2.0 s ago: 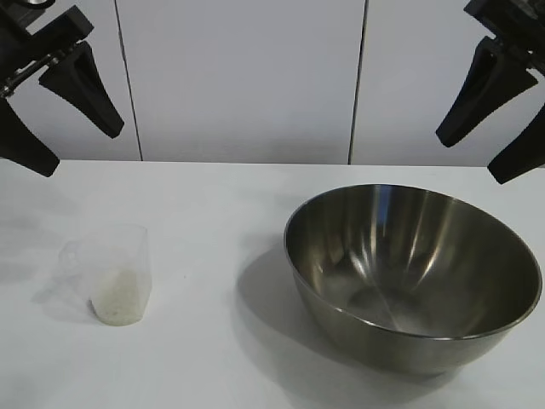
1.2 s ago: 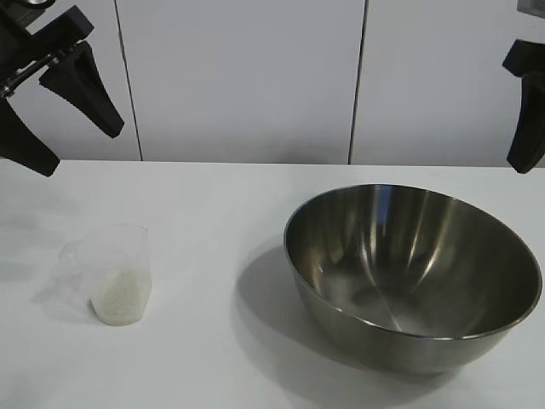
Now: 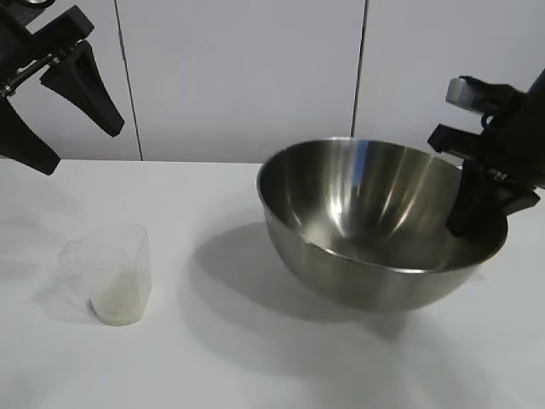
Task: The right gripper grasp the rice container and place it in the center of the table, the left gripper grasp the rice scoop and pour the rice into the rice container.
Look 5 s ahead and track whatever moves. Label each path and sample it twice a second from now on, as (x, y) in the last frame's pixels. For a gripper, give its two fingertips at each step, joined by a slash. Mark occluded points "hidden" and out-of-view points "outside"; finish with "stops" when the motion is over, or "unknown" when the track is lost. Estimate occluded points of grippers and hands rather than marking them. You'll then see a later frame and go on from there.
stainless steel bowl: (381, 223) (290, 238) (261, 268) stops
left gripper: (118, 130)/(54, 168) (119, 129)/(55, 167) (119, 129)/(55, 166) (119, 129)/(55, 166) (119, 129)/(55, 166) (119, 129)/(55, 166) (119, 129)/(55, 166) (119, 129)/(55, 166) (119, 129)/(55, 166) (119, 129)/(55, 166) (120, 116)/(58, 152)
right gripper: (453, 230)/(468, 236) (375, 242)/(388, 244) (345, 262)/(359, 262) (350, 175)/(401, 190) (523, 121)/(543, 136) outside outside outside outside outside outside

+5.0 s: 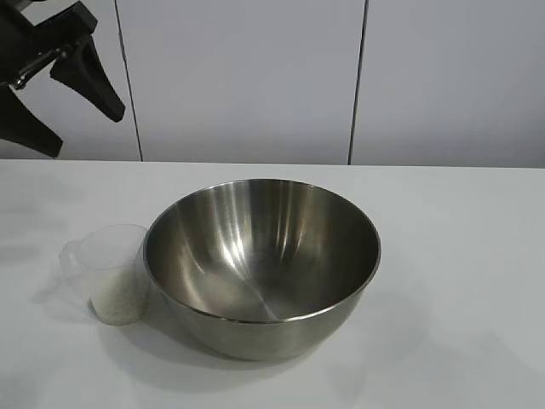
clear plastic rice scoop: (112, 273) (112, 273) (112, 273) (112, 273) (112, 273) (112, 273) (112, 273) (112, 273) (112, 273) (112, 273) (85, 273)
left gripper: (120, 115)/(58, 151) (100, 48)/(40, 55) outside outside (16, 196)/(0, 206) (46, 236)/(0, 250) (50, 286)/(0, 313) (62, 286)/(7, 322) (73, 286)/(20, 322) (78, 271)/(25, 306) (61, 258)/(39, 288)

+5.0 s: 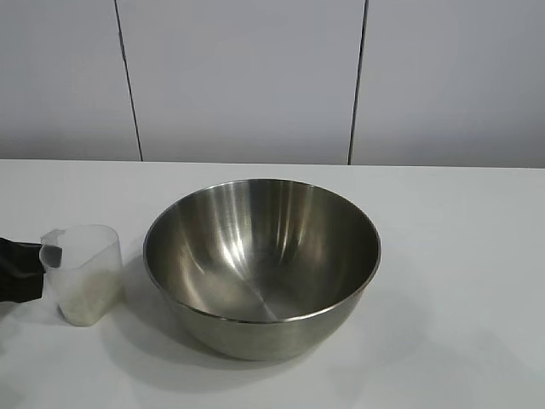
clear plastic rice scoop: (83, 273) (81, 245) (129, 188) (205, 187) (226, 164) (223, 126) (225, 110) (211, 86) (115, 89) (56, 176) (76, 262)
left gripper: (60, 256)/(40, 286) (55, 230)/(36, 270) (107, 160)/(73, 224) (193, 139)/(140, 221) (244, 107)/(196, 147) (259, 75)/(238, 88) (257, 51)/(235, 78) (204, 41)/(180, 137) (98, 77)/(118, 90) (18, 156)/(18, 186) (45, 250)/(43, 280)

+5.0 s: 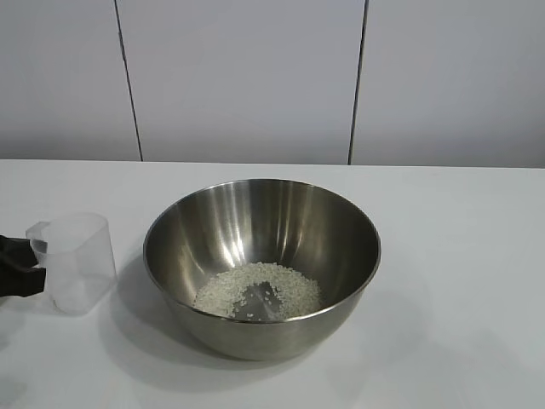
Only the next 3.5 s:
left gripper: (45, 250)/(43, 280) (53, 253)/(44, 281) (28, 275)/(22, 300) outside outside outside outside outside

